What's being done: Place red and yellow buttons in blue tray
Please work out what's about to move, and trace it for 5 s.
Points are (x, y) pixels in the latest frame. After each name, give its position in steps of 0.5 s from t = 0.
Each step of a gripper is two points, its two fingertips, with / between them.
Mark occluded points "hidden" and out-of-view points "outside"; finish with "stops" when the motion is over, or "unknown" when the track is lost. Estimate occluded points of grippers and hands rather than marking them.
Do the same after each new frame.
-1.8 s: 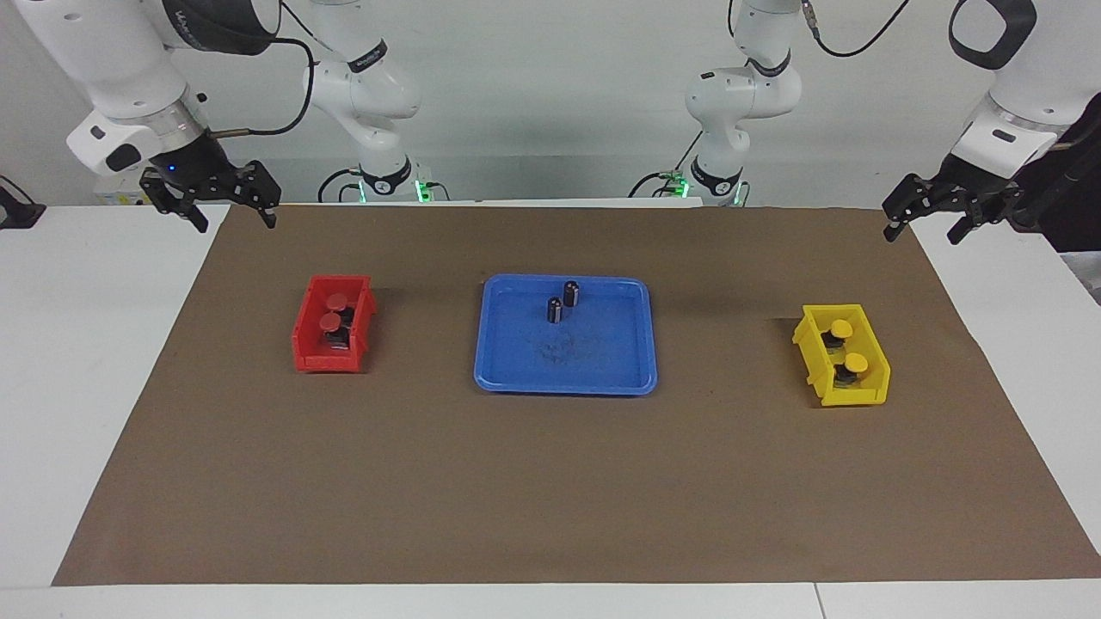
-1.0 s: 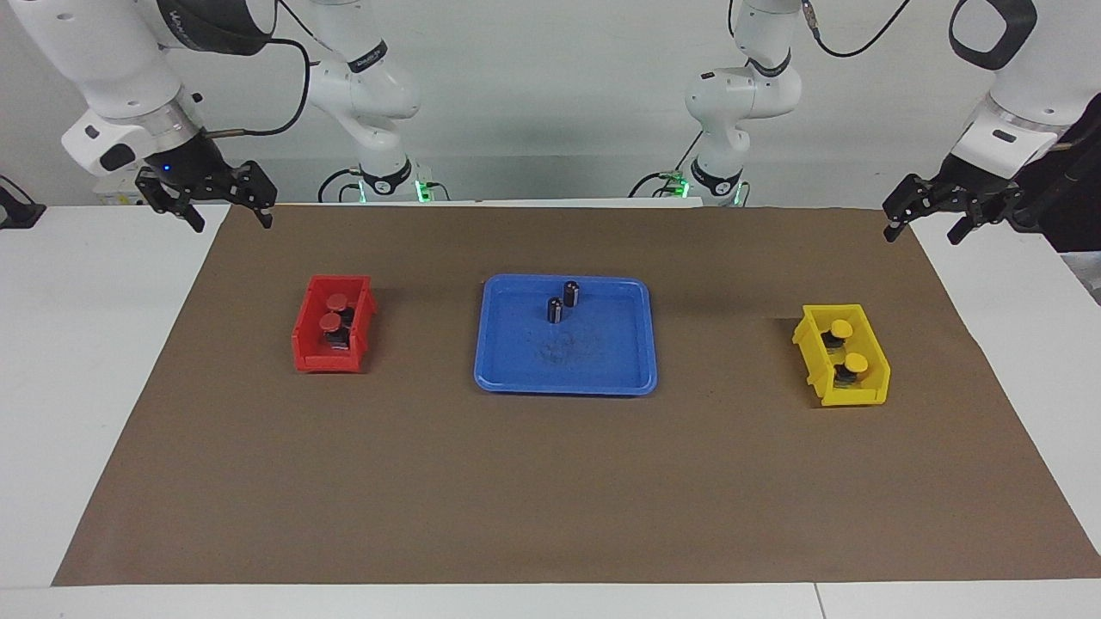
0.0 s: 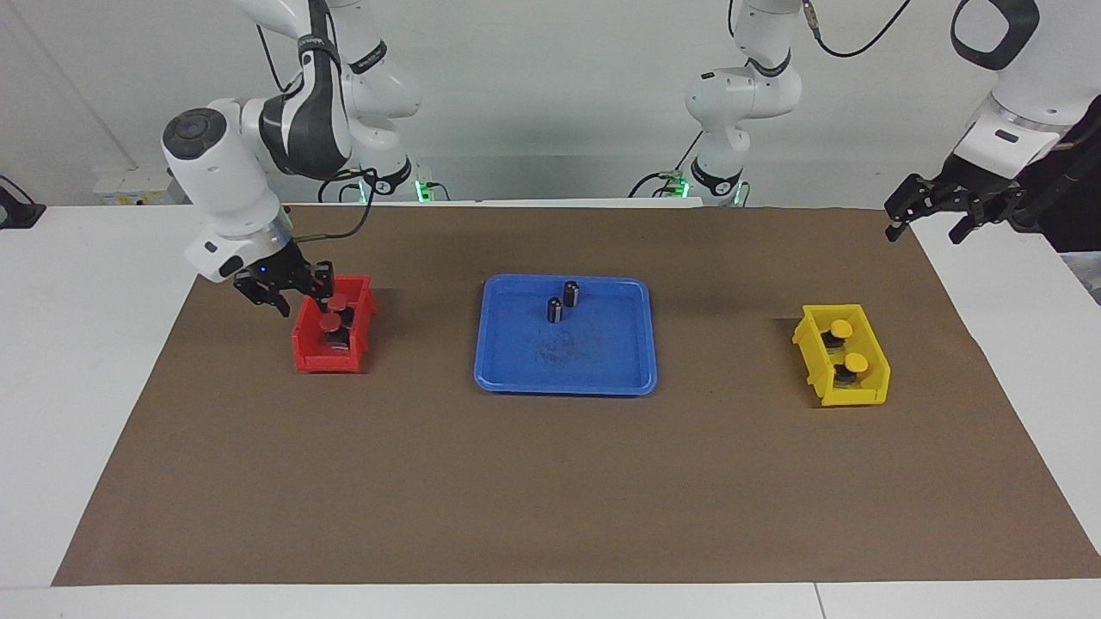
red push button: (334, 328) (334, 328) (334, 328) (334, 328) (330, 323) (396, 317) (501, 324) (544, 334) stops
yellow push button: (850, 368) (850, 368) (850, 368) (850, 368) (850, 368) (850, 368) (850, 368) (850, 368) (850, 368) (869, 349) (699, 344)
robot's left gripper: (895, 237)/(954, 238) (905, 240)/(964, 240) (899, 240)/(956, 239) (903, 239)/(959, 238) (908, 239)/(964, 238) (888, 316)/(930, 314) (863, 363)/(895, 362) (849, 365)/(881, 364) (843, 370)/(864, 368) (873, 347)/(895, 345) (686, 343)/(708, 341)
robot's right gripper: (285, 311)/(321, 308) (305, 327)/(336, 324) (309, 328)/(340, 325) (314, 327)/(342, 325) (317, 327)/(338, 326) (352, 310)/(376, 310) (527, 309)/(548, 311) (536, 329)/(556, 331) (530, 332)/(565, 337) (395, 316)/(436, 319) (293, 302)/(330, 298)

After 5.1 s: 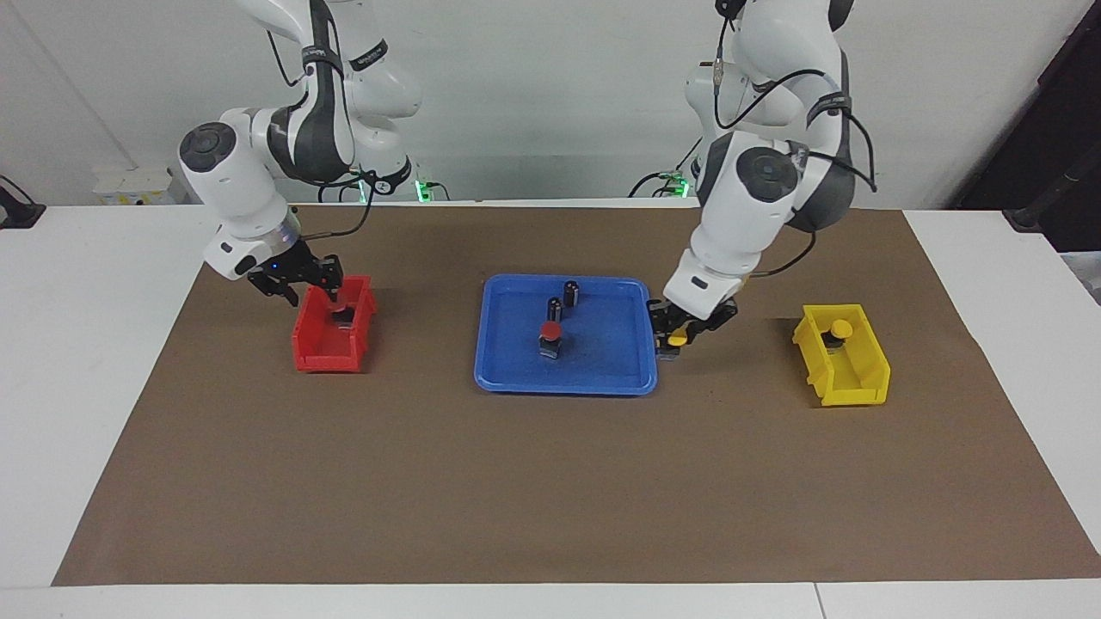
red push button: (341, 309) (341, 309) (340, 309) (336, 305) (374, 307) (497, 325) (504, 340) stops
yellow push button: (673, 344) (622, 345) (594, 344) stops
yellow push button: (836, 335) (836, 335) (836, 335) (836, 335) (836, 335) (836, 335) (842, 333) (808, 325) (694, 334) (636, 342) (629, 341)
robot's left gripper: (667, 344)/(689, 342) (586, 348)/(606, 346) (579, 338)/(618, 334) (726, 307)/(776, 296) (847, 327)/(888, 322) (834, 332)/(869, 328) (833, 337)/(852, 334) (858, 302)/(881, 299) (673, 333)/(694, 331) (623, 344)/(643, 342) (615, 339)/(653, 335)
robot's right gripper: (295, 303)/(332, 299) (315, 308)/(346, 304) (319, 309)/(349, 305) (325, 308)/(346, 306) (345, 305)/(368, 303) (495, 322)/(517, 322) (495, 336)/(516, 336) (481, 338)/(521, 339) (349, 301)/(407, 306) (241, 231)/(307, 233) (185, 221)/(250, 226)

